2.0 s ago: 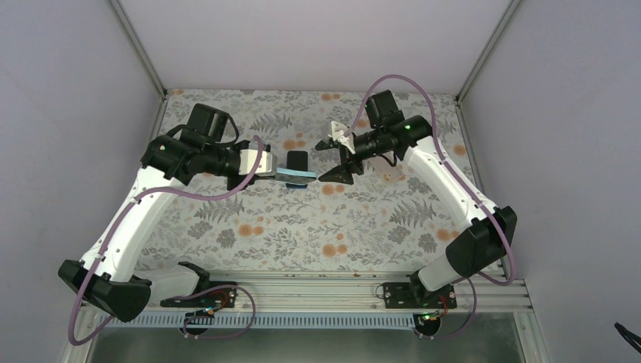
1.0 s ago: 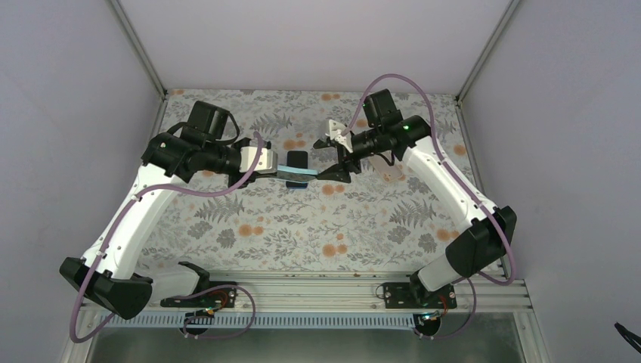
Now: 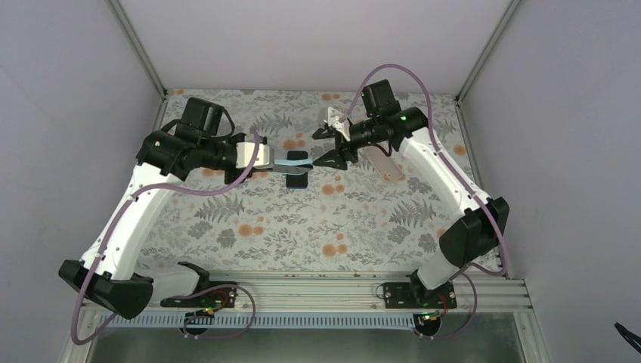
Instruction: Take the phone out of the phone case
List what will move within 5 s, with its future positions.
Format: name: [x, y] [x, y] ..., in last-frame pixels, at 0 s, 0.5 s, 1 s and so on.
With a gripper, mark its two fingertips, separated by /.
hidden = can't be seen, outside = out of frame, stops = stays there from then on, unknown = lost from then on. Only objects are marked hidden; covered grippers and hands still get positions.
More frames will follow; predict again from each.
black smartphone: [290, 166] [287, 160] [283, 170] [273, 170] [271, 165] [304, 94] [308, 60] [310, 46] [311, 40] [311, 38] [312, 34]
light blue phone case: [291, 165] [288, 158] [283, 168] [274, 168] [272, 164] [305, 94] [309, 60] [312, 46] [312, 40] [313, 38] [314, 34]
robot's left gripper: [271, 164]/[271, 168] [271, 158]/[271, 162] [269, 165]/[269, 169] [259, 165]/[260, 169] [264, 122]/[267, 167] [231, 94]/[248, 144] [262, 64]/[286, 102] [293, 52]/[318, 88] [301, 43]/[326, 76] [293, 48]/[319, 78] [290, 46]/[318, 74]
robot's right gripper: [315, 162]/[316, 137] [306, 151]/[312, 125] [287, 170]/[284, 141] [274, 169]/[273, 166] [269, 173]/[269, 171] [319, 98]/[320, 97] [315, 65]/[316, 64] [322, 52]/[323, 51] [316, 54]/[317, 53] stops

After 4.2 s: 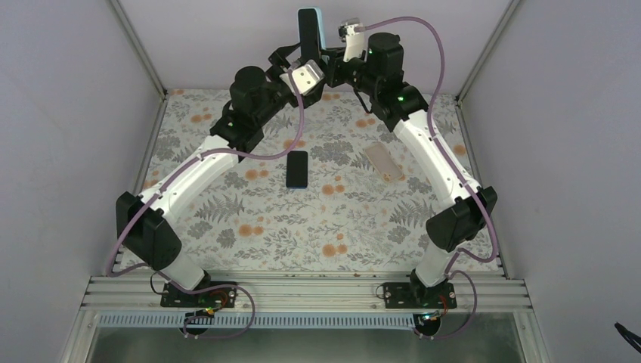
black smartphone: [311, 40] [312, 37] [313, 33] [314, 34] [317, 39] [301, 46] [254, 94] [230, 163] [231, 184] [243, 189] [248, 192]
light blue phone case: [312, 40] [314, 37] [315, 33] [317, 34] [321, 39] [339, 49] [355, 102] [344, 173] [348, 191] stops
robot's left gripper: [300, 44]/[325, 76] [292, 47]/[319, 77] [290, 40]/[320, 65] [291, 45]/[314, 59] [308, 57]/[315, 61] [307, 61]/[309, 63] [240, 105]/[242, 107] [222, 177]/[223, 179] [226, 192]/[226, 194] [253, 187]/[254, 216] [236, 129]/[254, 162]
robot's right gripper: [316, 53]/[318, 53] [316, 53]/[317, 52] [318, 46]/[319, 45] [315, 51]/[316, 51] [316, 56]/[317, 55] [321, 59]/[323, 59] [369, 98]/[371, 98] [352, 187]/[352, 187] [356, 196]/[361, 194] [358, 191]/[379, 179] [392, 143]/[422, 128]

